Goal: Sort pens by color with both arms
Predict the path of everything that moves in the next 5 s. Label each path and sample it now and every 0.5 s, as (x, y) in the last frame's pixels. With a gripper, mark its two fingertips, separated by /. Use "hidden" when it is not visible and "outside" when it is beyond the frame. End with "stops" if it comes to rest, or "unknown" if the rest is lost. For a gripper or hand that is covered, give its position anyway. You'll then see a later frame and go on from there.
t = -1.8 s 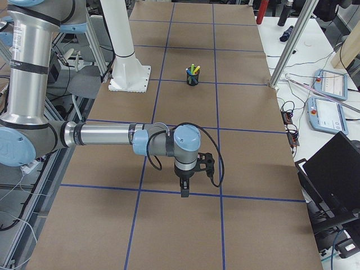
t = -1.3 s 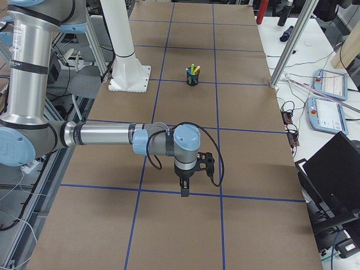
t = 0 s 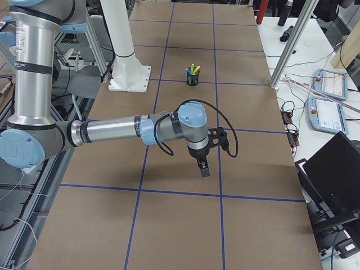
robot's right gripper: (200, 156)/(206, 174) (211, 135)/(218, 152) (215, 105)/(220, 122) (217, 82)/(219, 97) (213, 68)/(212, 81) (205, 59)/(203, 69) (202, 55)/(200, 63) (194, 60)/(192, 65) (186, 64)/(186, 67) (187, 68)/(187, 71) (188, 70)/(188, 73)

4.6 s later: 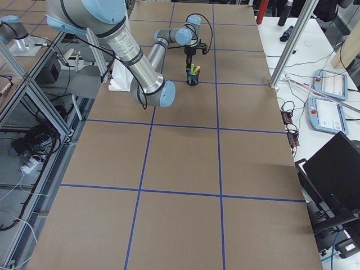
blue highlighter pen: (191, 76) (191, 76) (192, 76) (193, 74) (198, 66) (206, 61) (222, 66) (233, 77) (240, 92) (237, 97) (233, 100)
robot's right gripper: (188, 68)/(187, 72) (188, 70)/(188, 73) (188, 70)/(188, 72) (187, 69)/(187, 71) (188, 60)/(188, 62) (200, 52)/(199, 54) (214, 57)/(214, 59) (229, 74)/(229, 76) (233, 91)/(233, 92) (228, 97)/(228, 98) (225, 98)/(225, 100)

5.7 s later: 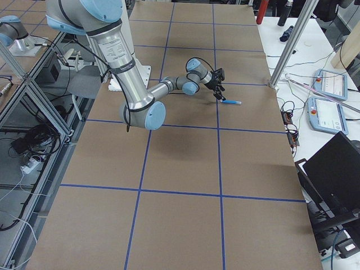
robot's left gripper: outside outside outside/(216, 2) (217, 16)/(214, 22) (212, 34)/(212, 42) (209, 54)/(211, 64) (200, 64)/(202, 75) (199, 68)/(200, 75) (199, 70)/(199, 74) stops
robot's right gripper: (225, 91)/(225, 100) (230, 88)/(231, 99) (237, 89)/(238, 101) (242, 91)/(245, 104) (244, 103)/(249, 117) (243, 112)/(250, 126) stops

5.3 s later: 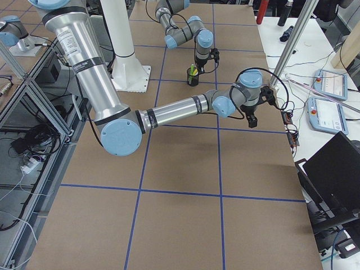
white marker with red cap: (193, 76) (193, 76) (193, 74) (195, 67) (207, 63) (220, 65) (233, 72) hidden hidden hidden hidden
robot's left gripper: (198, 70)/(199, 74) (199, 71)/(200, 73) (198, 67)/(199, 69) (198, 58)/(198, 60) (205, 50)/(206, 52) (218, 54)/(218, 55) (231, 65)/(231, 66) (239, 73)/(239, 75) (240, 79)/(240, 80) (238, 80)/(238, 82) (234, 83)/(234, 85)

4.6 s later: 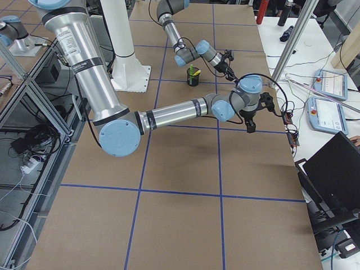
robot's left gripper: (238, 81)/(238, 82) (233, 84)/(233, 86) (232, 83)/(232, 87) (231, 76)/(230, 84) (227, 62)/(226, 70) (221, 33)/(218, 41) (224, 18)/(219, 25) (227, 10)/(222, 17) (229, 7)/(224, 14) stops
robot's right gripper: (243, 116)/(249, 131) (243, 116)/(249, 131) (243, 116)/(249, 130) (244, 114)/(249, 129) (243, 104)/(248, 119) (233, 82)/(234, 96) (220, 61)/(216, 73) (208, 53)/(204, 62) (203, 54)/(199, 61) (194, 61)/(190, 67) (190, 66)/(188, 70)

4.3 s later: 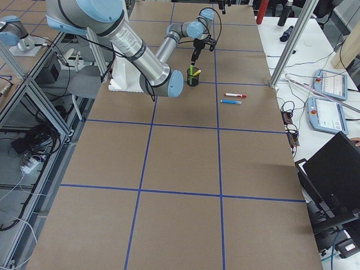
green highlighter pen: (191, 74) (191, 74) (191, 74) (192, 74) (193, 74) (195, 74) (196, 68) (201, 65) (215, 66) (229, 68) (239, 71)
robot's left gripper: (229, 7)/(224, 14) (229, 7)/(224, 14) (229, 7)/(224, 14) (229, 7)/(224, 15) (229, 8)/(224, 15) (229, 8)/(224, 15) (229, 8)/(223, 16) (228, 9)/(223, 17) (227, 10)/(222, 18) (226, 12)/(221, 20) (226, 16)/(221, 23)
robot's right gripper: (196, 59)/(193, 65) (191, 65)/(188, 69) (190, 66)/(188, 69) (190, 66)/(189, 68) (190, 66)/(189, 68) (191, 66)/(190, 67) (191, 62)/(190, 63) (195, 53)/(195, 54) (208, 48)/(207, 50) (223, 55)/(223, 56) (231, 70)/(231, 72)

